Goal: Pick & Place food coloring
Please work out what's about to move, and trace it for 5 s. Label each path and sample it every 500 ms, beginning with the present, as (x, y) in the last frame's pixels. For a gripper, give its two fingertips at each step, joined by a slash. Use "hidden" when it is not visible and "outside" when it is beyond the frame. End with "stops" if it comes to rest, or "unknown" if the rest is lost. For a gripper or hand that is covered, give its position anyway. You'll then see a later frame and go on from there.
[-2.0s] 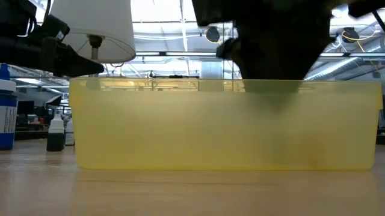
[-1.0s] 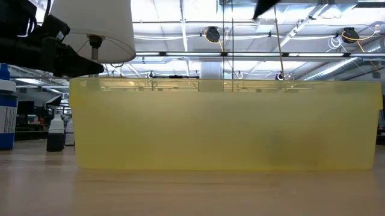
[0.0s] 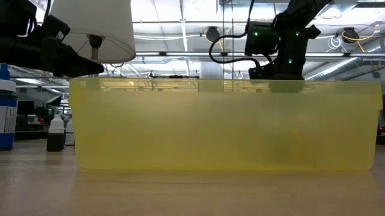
robot's right gripper: (279, 114)/(278, 113) (276, 123)/(275, 121) (274, 125)/(273, 123) (274, 125)/(274, 124) (273, 127)/(273, 126) (276, 128)/(275, 126) (275, 128)/(275, 126) (275, 127)/(275, 127) (273, 124)/(273, 124) (265, 86)/(265, 87) (264, 49)/(261, 51)

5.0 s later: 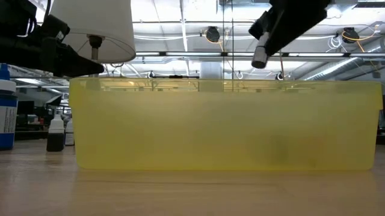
robot's right gripper: (264, 49)/(261, 51) (297, 103)/(291, 103) (294, 119)/(289, 118) (295, 119)/(285, 118) (295, 103)/(285, 104) (254, 50)/(250, 51) (251, 75)/(258, 76) (249, 102)/(256, 101) (253, 107)/(260, 106) (249, 108)/(256, 106) (251, 113)/(258, 111)

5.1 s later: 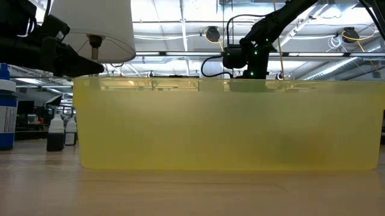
tall dark food coloring bottle: hidden hidden hidden hidden (244, 85) (263, 45) (282, 88) (283, 107) (284, 110) stops
robot's right gripper: (250, 112)/(257, 111) (251, 113)/(258, 111) (252, 113)/(258, 111) (254, 113)/(257, 112) (240, 67)/(242, 68) (265, 21)/(262, 26) (289, 72)/(282, 73) (292, 98)/(283, 96) (293, 77)/(282, 79) (232, 32)/(233, 38) (245, 94)/(243, 93)

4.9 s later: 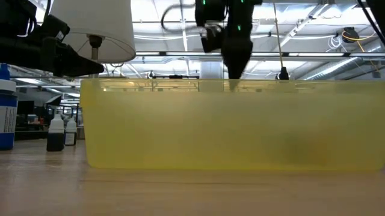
robot's right gripper: (237, 82)/(236, 82) (255, 122)/(252, 119) (245, 123)/(243, 120) (244, 122)/(241, 120) (227, 119)/(228, 118) (228, 135)/(228, 133) (224, 130)/(225, 128) (220, 129)/(222, 127) (220, 129)/(221, 128) (217, 120)/(217, 120) (217, 47)/(216, 48)

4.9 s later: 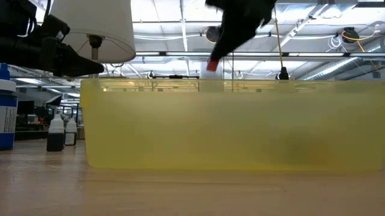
red food coloring bottle: (215, 59) (243, 109) (260, 141) stops
robot's right gripper: (215, 62)/(214, 63) (239, 94)/(235, 93) (254, 125)/(246, 124) (249, 86)/(235, 89) (213, 35)/(215, 40) (225, 104)/(226, 104) (230, 127)/(231, 129) (237, 138)/(238, 138) (236, 139)/(236, 139) (236, 131)/(236, 131) (237, 106)/(237, 107)

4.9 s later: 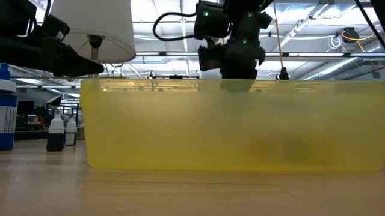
tall dark food coloring bottle: (285, 112) (285, 112) (293, 111) (296, 110) stops
robot's right gripper: (235, 108)/(235, 108) (273, 119)/(268, 121) (298, 129)/(292, 132) (278, 130)/(272, 133) (256, 129)/(252, 132) (267, 131)/(261, 133) (266, 136)/(260, 137) (263, 141)/(258, 141) (260, 140)/(259, 140) (243, 92)/(242, 93) (247, 67)/(245, 68)

